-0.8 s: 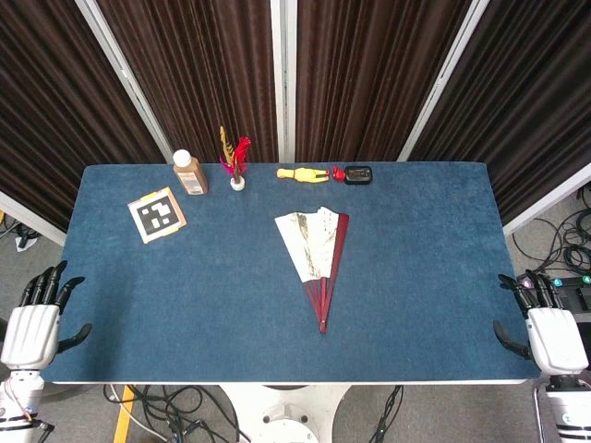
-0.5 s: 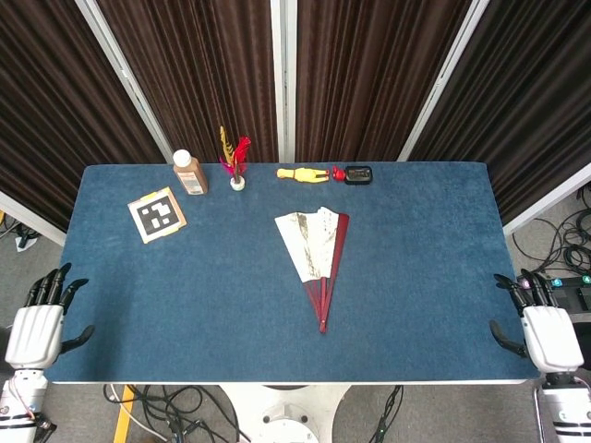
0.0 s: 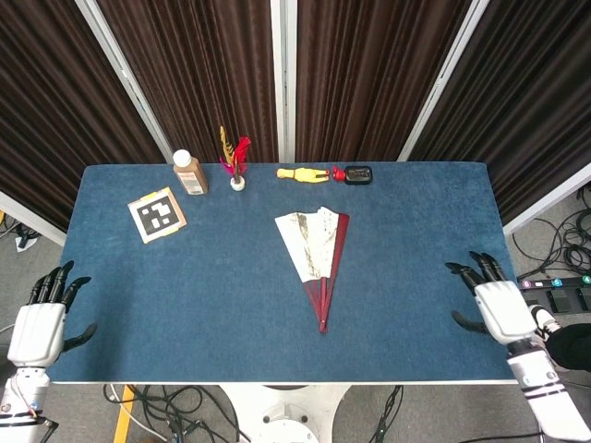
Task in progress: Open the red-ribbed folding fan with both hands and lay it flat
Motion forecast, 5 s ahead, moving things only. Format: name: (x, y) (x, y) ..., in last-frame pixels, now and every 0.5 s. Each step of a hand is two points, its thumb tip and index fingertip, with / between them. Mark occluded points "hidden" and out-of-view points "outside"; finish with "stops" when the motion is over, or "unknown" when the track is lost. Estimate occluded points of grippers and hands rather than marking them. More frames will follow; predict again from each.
red-ribbed folding fan: (315, 253) (315, 253) (315, 253) (314, 253) (309, 254) (334, 244) (331, 228) (308, 232) (286, 245) (279, 246) (275, 243)
left robot hand: (96, 324)/(90, 278) (94, 324)/(88, 278) (94, 324)/(87, 278) (96, 324)/(90, 278) (104, 314)/(100, 267) (154, 293)/(157, 244) (204, 276)/(201, 217) (235, 277)/(256, 216) (275, 271)/(280, 219) (283, 268)/(277, 220) (279, 262)/(272, 219)
right robot hand: (453, 313)/(446, 264) (393, 295)/(383, 258) (345, 279)/(333, 253) (333, 270)/(323, 257) (326, 271)/(314, 260) (325, 258)/(312, 245) (331, 246)/(312, 226) (307, 250)/(291, 233) (285, 259)/(269, 242) (278, 257)/(260, 239) (275, 255)/(257, 235)

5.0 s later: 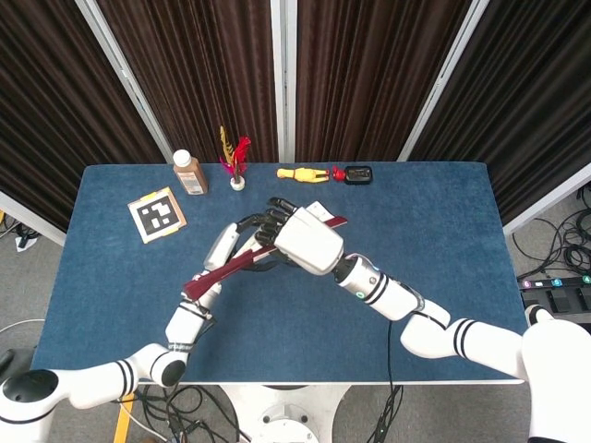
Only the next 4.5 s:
red-ribbed folding fan: (275, 243) (275, 241) (274, 241) (280, 241) (290, 241) (303, 243) (312, 246) (326, 241) (339, 251) (331, 257)
left robot hand: (279, 262)/(272, 219) (264, 255)/(266, 220) (250, 250)/(257, 231) (230, 253)/(237, 238) (213, 257)/(217, 242) (206, 260)/(209, 247) (207, 261)/(214, 237) (210, 265)/(217, 215) (204, 262)/(206, 204) (169, 258)/(161, 195)
right robot hand: (275, 255)/(257, 235) (273, 253)/(256, 234) (275, 252)/(259, 234) (291, 254)/(277, 239) (308, 261)/(299, 248) (322, 271)/(315, 261) (334, 278)/(327, 267) (348, 280)/(341, 270) (370, 298)/(354, 266) (407, 313)/(382, 259)

